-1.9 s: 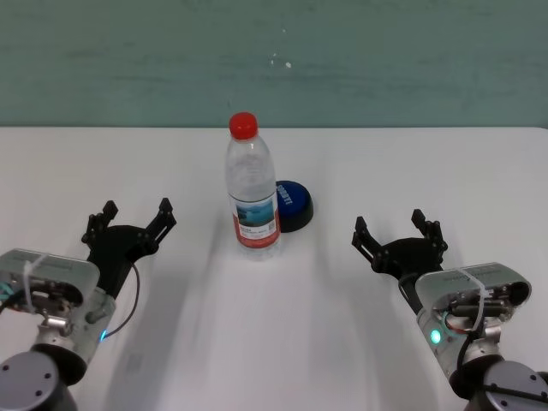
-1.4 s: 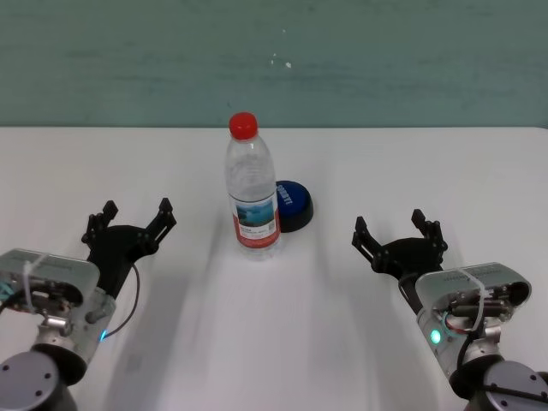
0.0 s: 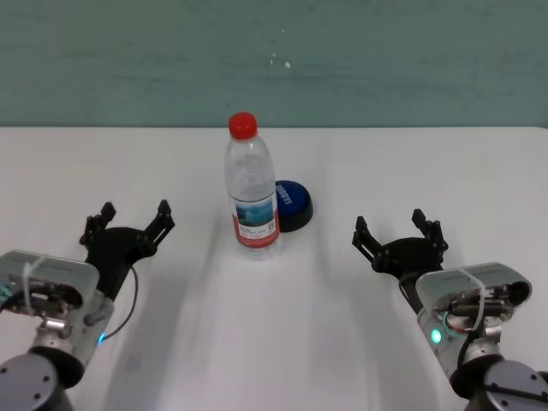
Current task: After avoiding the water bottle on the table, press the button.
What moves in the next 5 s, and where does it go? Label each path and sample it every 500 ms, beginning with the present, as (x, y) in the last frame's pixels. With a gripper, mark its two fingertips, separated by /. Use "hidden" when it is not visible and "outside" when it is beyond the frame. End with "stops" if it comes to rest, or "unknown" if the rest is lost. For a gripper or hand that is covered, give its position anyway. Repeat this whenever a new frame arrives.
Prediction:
robot's left gripper: (92, 200)/(149, 208) (76, 220)/(137, 231) (75, 246)/(138, 263) (86, 253)/(146, 280) (91, 236)/(149, 267) (120, 223)/(174, 255) (144, 216)/(193, 250) (158, 204)/(205, 237) (169, 199)/(215, 232) stops

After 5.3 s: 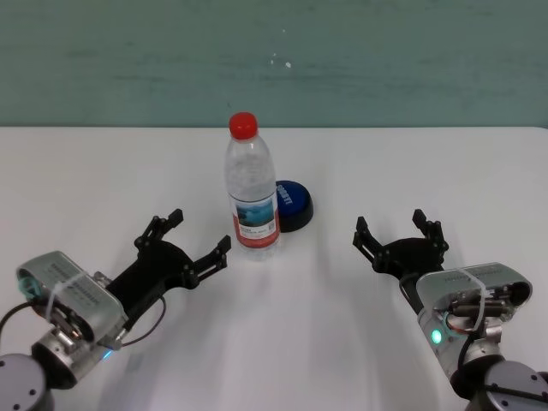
robot's left gripper: (174, 199)/(220, 233) (171, 207)/(218, 244) (151, 223)/(200, 261) (119, 238)/(170, 278) (67, 247)/(120, 286) (30, 223)/(85, 263) (38, 185)/(88, 224) (52, 151)/(100, 191) (79, 126)/(124, 163) (119, 118)/(160, 155) (154, 121)/(192, 157)

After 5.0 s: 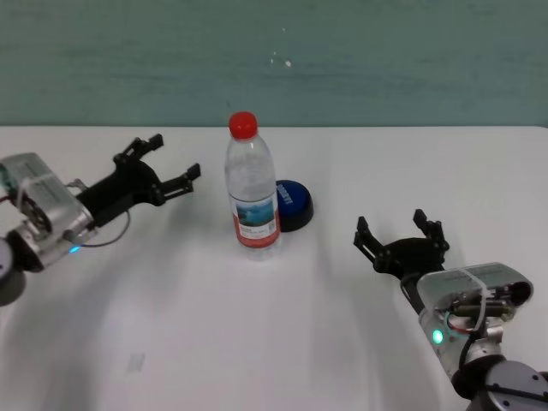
robot's left gripper: (154, 121)/(192, 157) (181, 124)/(216, 159) (192, 126)/(226, 162) (186, 130)/(221, 165) (183, 132)/(217, 166) (158, 134)/(197, 165) (113, 140)/(160, 167) (80, 155)/(136, 178) (89, 169)/(148, 192) (130, 186)/(186, 212) (160, 211)/(214, 240)

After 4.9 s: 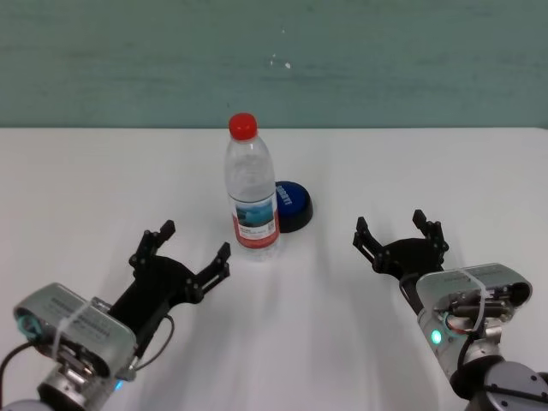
robot's left gripper: (157, 206)/(210, 235) (163, 227)/(217, 257) (154, 236)/(209, 267) (134, 242)/(191, 273) (120, 246)/(177, 275) stops
robot's right gripper: (360, 214)/(413, 208) (360, 214)/(413, 208) (360, 214)/(413, 208) (360, 214)/(413, 208) (360, 214)/(413, 208) (360, 214)/(413, 208) (360, 214)/(413, 208) (360, 214)/(413, 208) (358, 212)/(412, 205) (353, 201)/(407, 189) (342, 199)/(396, 178)

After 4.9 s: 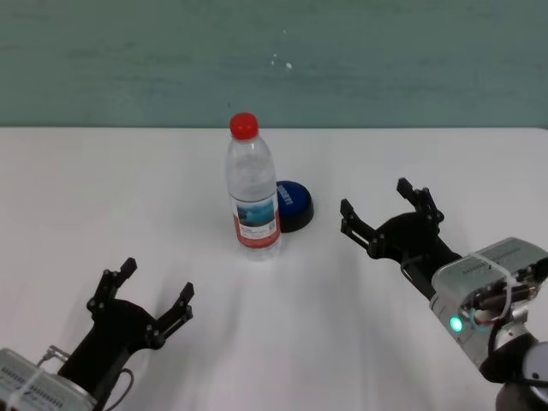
robot's right gripper: (344, 198)/(398, 179) (338, 214)/(390, 187) (335, 249)/(382, 214) (337, 264)/(382, 230) (341, 261)/(386, 231) (353, 258)/(399, 230) (371, 251)/(418, 223) (370, 248)/(417, 221) (375, 227)/(422, 202) (371, 184)/(417, 160) (341, 156)/(383, 131)

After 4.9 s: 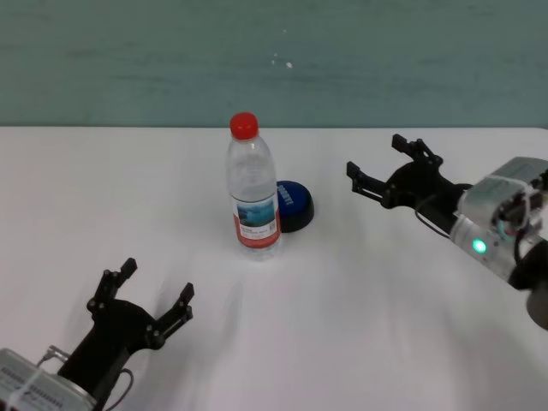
robot's right gripper: (347, 160)/(390, 135) (322, 147)/(363, 122) (314, 148)/(353, 123) (305, 155)/(343, 131) (299, 165)/(335, 140) (293, 170)/(329, 146) (290, 175)/(325, 151) (289, 181)/(323, 157) (286, 180)/(320, 156) (286, 164)/(322, 139) (301, 151)/(338, 126)

